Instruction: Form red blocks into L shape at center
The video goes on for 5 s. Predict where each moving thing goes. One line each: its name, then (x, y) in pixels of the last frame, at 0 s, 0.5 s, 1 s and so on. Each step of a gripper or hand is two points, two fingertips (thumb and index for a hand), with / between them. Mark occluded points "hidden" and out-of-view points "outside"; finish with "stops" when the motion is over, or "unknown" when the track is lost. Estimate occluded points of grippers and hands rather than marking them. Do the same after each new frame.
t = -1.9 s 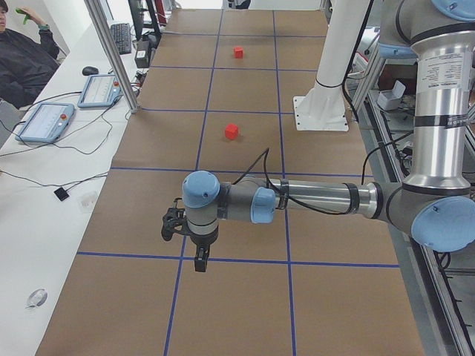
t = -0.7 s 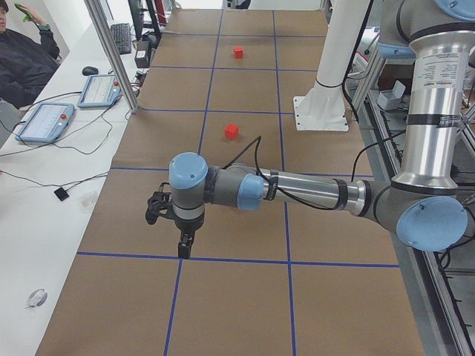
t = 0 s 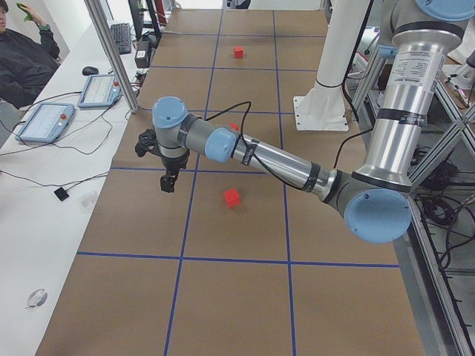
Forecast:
human hand on the right: (26, 13)/(19, 6) (27, 11)/(20, 3) (26, 11)/(20, 3) (26, 11)/(19, 2) (26, 11)/(19, 2) (27, 11)/(20, 3) (27, 11)/(20, 3) (32, 11)/(26, 3) (39, 10)/(33, 2) stops
robot's left gripper: (171, 190)/(182, 169) (179, 151)/(189, 132) (196, 126)/(203, 110) (216, 122)/(223, 109) (225, 124)/(232, 112) (228, 125)/(235, 113) (229, 127)/(235, 115) (227, 130)/(234, 118) (228, 133)/(235, 122) (230, 136)/(236, 125) (231, 136)/(236, 126)

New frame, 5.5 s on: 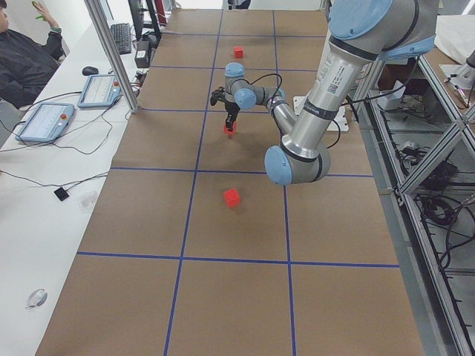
red cube: (230, 128) (217, 112) (208, 102) (210, 105) (212, 107) stops
human hand on the right: (39, 10)/(33, 3) (39, 11)/(33, 4) (39, 11)/(33, 4) (40, 11)/(35, 4) (40, 11)/(36, 4) (41, 12)/(36, 6) (41, 14)/(34, 9) (42, 15)/(35, 10) (41, 14)/(34, 10) (36, 15)/(29, 10) (27, 17)/(20, 11)
robot's left gripper: (230, 131)/(233, 124) (217, 113)/(220, 106) (207, 106)/(208, 99) (208, 110)/(209, 103) (213, 109)/(214, 102) (215, 109)/(215, 100) (200, 96)/(201, 84) (187, 106)/(189, 93) (184, 109)/(186, 96) stops
robot's right gripper: (230, 10)/(232, 5) (230, 9)/(231, 4) (230, 9)/(231, 4) (230, 9)/(231, 4) (230, 9)/(231, 4) (230, 9)/(231, 4) (227, 7)/(228, 2) (233, 22)/(232, 17) (241, 46)/(241, 41) stops

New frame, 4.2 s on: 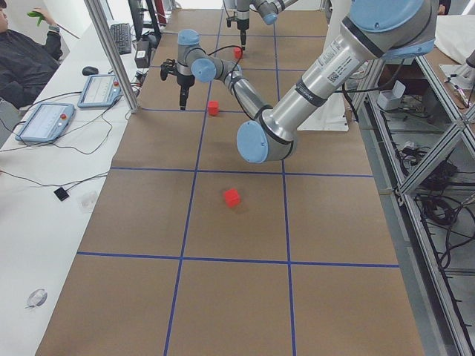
human hand on the right: (40, 14)/(33, 10) (31, 16)/(24, 10) (23, 17)/(15, 11) (17, 19)/(10, 12) stops
robot's left gripper: (183, 110)/(185, 97) (183, 111)/(185, 98) (183, 113)/(186, 100) (184, 116)/(186, 103) (184, 117)/(187, 104) (184, 120)/(186, 106) stops

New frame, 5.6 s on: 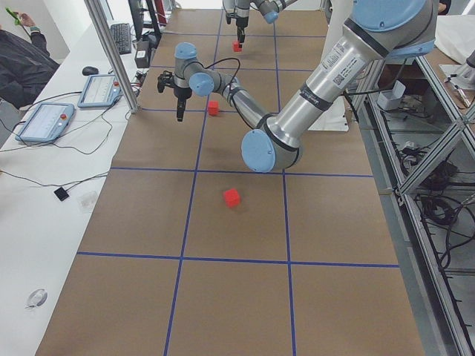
red cube: (237, 47) (225, 47) (222, 62) (221, 79) (223, 89) (226, 96) (230, 103) (226, 102) stops
human hand on the right: (19, 20)/(14, 13) (21, 20)/(17, 14) (27, 19)/(23, 13) (33, 19)/(29, 13) (38, 17)/(36, 11) (43, 16)/(43, 8) (47, 14)/(51, 5) (41, 16)/(44, 7) (34, 18)/(37, 9) stops
robot's left gripper: (180, 121)/(182, 107) (173, 125)/(176, 111) (165, 134)/(170, 120) (156, 143)/(162, 128) (149, 152)/(155, 137) (149, 160)/(156, 145) (149, 163)/(156, 147) stops
robot's right gripper: (240, 48)/(239, 44) (228, 46)/(227, 43) (220, 66)/(219, 61) (222, 82)/(220, 77) (231, 94)/(230, 89) (237, 103)/(236, 97) (233, 106)/(233, 100) (227, 104)/(227, 99) (225, 104)/(225, 98) (225, 105)/(225, 99) (228, 107)/(227, 101)

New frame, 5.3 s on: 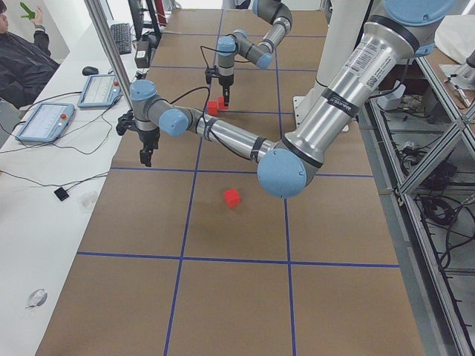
human hand on the right: (33, 19)/(36, 10) (34, 19)/(38, 10) (35, 20)/(39, 10) (35, 18)/(40, 8) (36, 18)/(36, 8) (36, 18)/(29, 9) (35, 19)/(28, 12) (34, 20)/(27, 15) (34, 22)/(26, 19) (35, 32)/(29, 33) (37, 42)/(31, 46)

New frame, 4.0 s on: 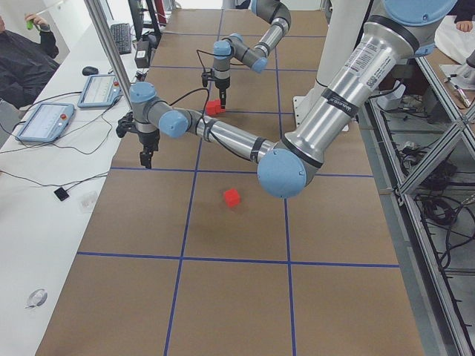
human hand on the right: (33, 22)/(26, 18) (35, 31)/(28, 32) (37, 41)/(31, 46) (40, 33)/(36, 34) (44, 20)/(42, 16) (49, 16)/(47, 10) (51, 16)/(50, 10) (53, 16)/(54, 11) (53, 16)/(54, 11) (52, 15)/(52, 9) (50, 13)/(51, 8)
human hand on the left: outside outside (38, 56)/(43, 62) (43, 60)/(48, 65) (50, 65)/(55, 68) (51, 73)/(54, 75) outside outside outside outside outside
robot's left gripper: (149, 168)/(156, 151) (149, 167)/(156, 151) (149, 168)/(156, 152) (149, 168)/(156, 152) (149, 167)/(156, 151) (162, 175)/(167, 158) (197, 187)/(196, 168) (220, 200)/(217, 182) (228, 203)/(224, 185) (229, 202)/(225, 184) (232, 201)/(228, 184)
robot's right gripper: (223, 108)/(223, 102) (223, 108)/(223, 102) (223, 108)/(223, 102) (223, 109)/(223, 101) (221, 105)/(220, 96) (212, 89)/(213, 79) (204, 74)/(205, 65) (201, 69)/(202, 59) stops

